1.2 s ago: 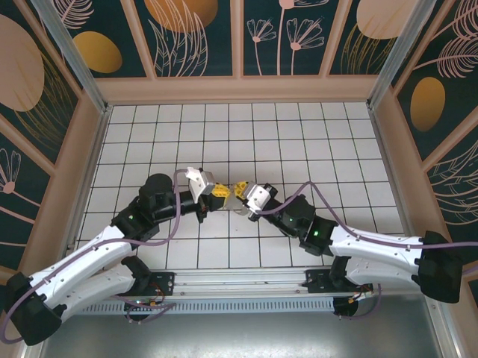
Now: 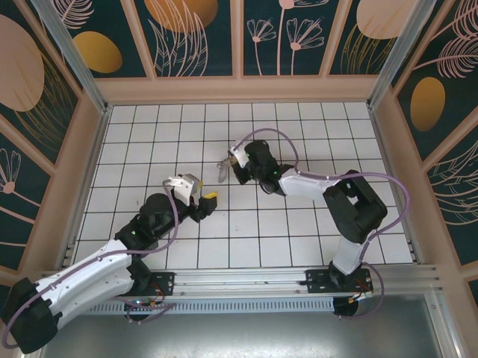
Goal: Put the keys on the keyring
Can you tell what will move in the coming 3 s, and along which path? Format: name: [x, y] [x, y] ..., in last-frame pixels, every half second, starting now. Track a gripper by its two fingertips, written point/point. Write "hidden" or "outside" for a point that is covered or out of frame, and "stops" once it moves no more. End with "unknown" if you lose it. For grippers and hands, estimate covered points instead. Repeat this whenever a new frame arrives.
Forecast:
metal keyring holder with yellow key tag: [223, 169] [228, 178] stops
robot's left gripper: [203, 183]/[217, 192] [208, 180]/[226, 191] [191, 164]/[217, 169] [137, 168]/[164, 161] [123, 169]/[150, 162] [128, 165]/[155, 161] [128, 165]/[155, 161]
robot's right gripper: [235, 163]/[236, 163] [250, 192]/[254, 190] [257, 177]/[281, 166] [304, 160]/[330, 158] [315, 153]/[341, 152] [315, 158]/[341, 156] [319, 165]/[343, 166]

